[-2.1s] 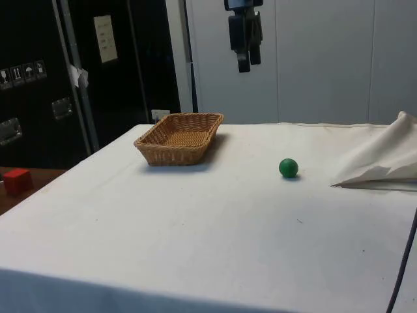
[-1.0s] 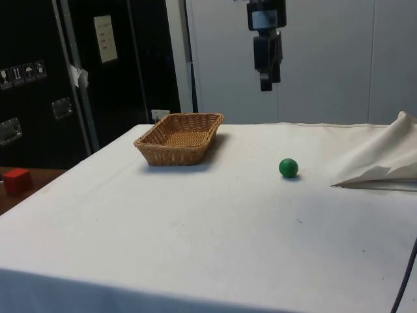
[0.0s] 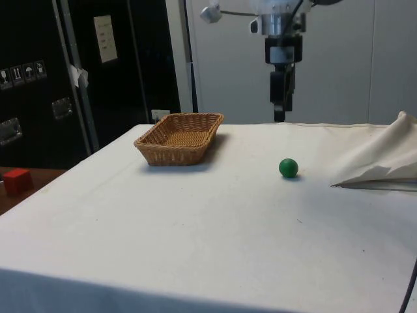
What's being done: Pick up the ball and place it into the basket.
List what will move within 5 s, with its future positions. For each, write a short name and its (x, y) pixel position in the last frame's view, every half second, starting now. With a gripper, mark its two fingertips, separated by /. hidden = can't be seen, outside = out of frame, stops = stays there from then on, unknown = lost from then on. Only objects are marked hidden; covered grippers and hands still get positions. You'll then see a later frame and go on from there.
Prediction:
green ball: (289, 168) (289, 168) (289, 168) (289, 168) (289, 168) (289, 168) (289, 168) (289, 168) (290, 167) (288, 162) (282, 152)
black two-finger gripper: (280, 120)/(287, 110) (282, 139)/(290, 126) (285, 152)/(292, 137) (284, 158)/(292, 142) (285, 164)/(293, 146) (285, 168)/(293, 149) (285, 170)/(292, 150) (284, 171)/(292, 151) (286, 174)/(291, 160) (284, 171)/(289, 161) (278, 162)/(283, 152)

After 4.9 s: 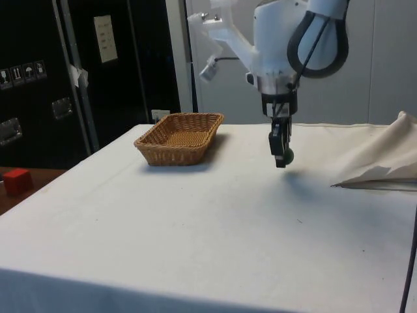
green ball: (284, 156) (272, 138) (257, 121) (241, 107) (222, 104) (205, 105) (192, 114) (189, 126) (187, 129) (183, 134) (183, 140)
black two-finger gripper: (281, 166)/(285, 156) (268, 148)/(274, 139) (253, 130)/(259, 122) (237, 117)/(243, 109) (218, 113)/(224, 106) (200, 113)/(207, 107) (188, 122)/(194, 115) (185, 134)/(191, 127) (183, 137)/(189, 130) (179, 142)/(185, 135) (175, 144)/(183, 135)

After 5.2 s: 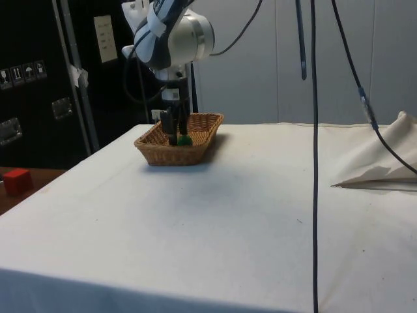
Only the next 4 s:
green ball: (184, 142) (197, 138) (203, 133) stops
black two-finger gripper: (173, 144)/(184, 134) (172, 140)/(185, 127) (174, 122)/(189, 112) (175, 114)/(190, 104) (170, 120)/(186, 111) (169, 128)/(185, 119) (173, 133)/(188, 123) (177, 136)/(192, 125) (180, 138)/(195, 126)

